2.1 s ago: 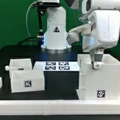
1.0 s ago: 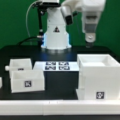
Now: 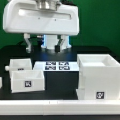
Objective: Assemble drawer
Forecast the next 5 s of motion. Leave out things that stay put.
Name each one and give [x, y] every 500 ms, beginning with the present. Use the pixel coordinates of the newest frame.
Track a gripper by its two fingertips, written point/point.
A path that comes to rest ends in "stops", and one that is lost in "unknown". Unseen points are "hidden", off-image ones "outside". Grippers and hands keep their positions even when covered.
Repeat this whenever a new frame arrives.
white drawer with knob: [28, 81] [28, 81] [28, 81] [28, 81] [28, 81] [28, 81] [30, 80] [31, 80] [25, 76] [30, 79] [37, 80]
gripper: [33, 52]/[55, 52] [26, 55]/[50, 55] [20, 67]/[40, 68] [27, 70]/[47, 70] [31, 73]/[50, 72] [35, 80]/[54, 78] [41, 79]/[48, 79] [44, 79]/[45, 79] [37, 75]/[38, 75] [41, 76]/[42, 75] [50, 77]/[51, 77]

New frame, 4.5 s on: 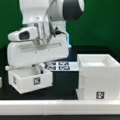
white drawer with knob: [30, 79] [37, 80] [41, 83] [43, 87] [53, 87] [58, 87] [67, 89] [69, 90] [71, 92] [74, 92] [77, 92]
gripper: [41, 76]/[42, 75] [50, 77]/[51, 77] [48, 78]/[49, 78] [43, 81]/[44, 81] [55, 81]/[55, 81] [54, 81]/[54, 81] [60, 82]/[60, 82] [63, 84]/[63, 83] [65, 86]/[65, 85] [66, 86]/[66, 85] [67, 86]/[67, 85]

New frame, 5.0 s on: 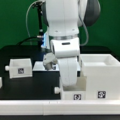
white drawer with knob: [77, 92] [76, 93] [76, 93] [76, 93] [86, 92] [95, 91] stops
gripper: [67, 86]/[67, 85] [67, 86]/[67, 83] [58, 80]/[58, 72] [42, 90]/[43, 80] [52, 93]/[54, 83] [71, 89]/[72, 79] [63, 88]/[66, 78] [52, 84]/[57, 75] [44, 76]/[48, 69] [38, 69]/[41, 62] [30, 59]/[33, 53]

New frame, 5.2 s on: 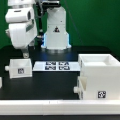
white drawer with knob: [20, 68] [20, 68] [20, 68] [20, 68] [20, 68] [20, 68] [21, 68] [23, 67] [26, 67] [26, 64] [29, 62]
gripper: [27, 56]/[31, 51] [26, 57]/[30, 51] [17, 55]/[19, 50] [16, 59]/[17, 53] [19, 67]/[19, 60] [20, 69]/[19, 62] [18, 65]/[18, 64] [24, 63]/[24, 63] [27, 63]/[27, 63] [28, 58]/[28, 58] [28, 60]/[28, 60]

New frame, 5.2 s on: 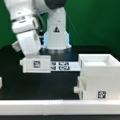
white drawer with knob: [36, 64] [41, 65] [47, 65] [49, 69] [52, 71] [55, 73] [59, 75] [66, 77] [67, 78] [68, 79] [66, 80]
gripper: [38, 64]/[38, 64] [42, 65]/[43, 65] [51, 64]/[51, 64] [51, 65]/[51, 65] [56, 67]/[56, 66] [54, 69]/[54, 69] [57, 73]/[57, 72] [64, 73]/[64, 73] [65, 74]/[65, 74] [68, 74]/[68, 74] [70, 75]/[70, 75]

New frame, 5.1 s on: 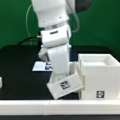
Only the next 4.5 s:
white drawer with knob: [65, 81] [46, 85] [44, 88] [42, 90] [40, 90] [38, 89] [38, 88] [42, 83] [52, 77] [61, 78]
gripper: [68, 76]/[68, 75] [49, 81]/[49, 80] [47, 85]/[47, 84] [43, 87]/[46, 80] [38, 88]/[43, 80] [39, 88]/[43, 81] [41, 85]/[42, 84] [40, 80]/[40, 80] [57, 73]/[57, 73] [58, 75]/[58, 74]

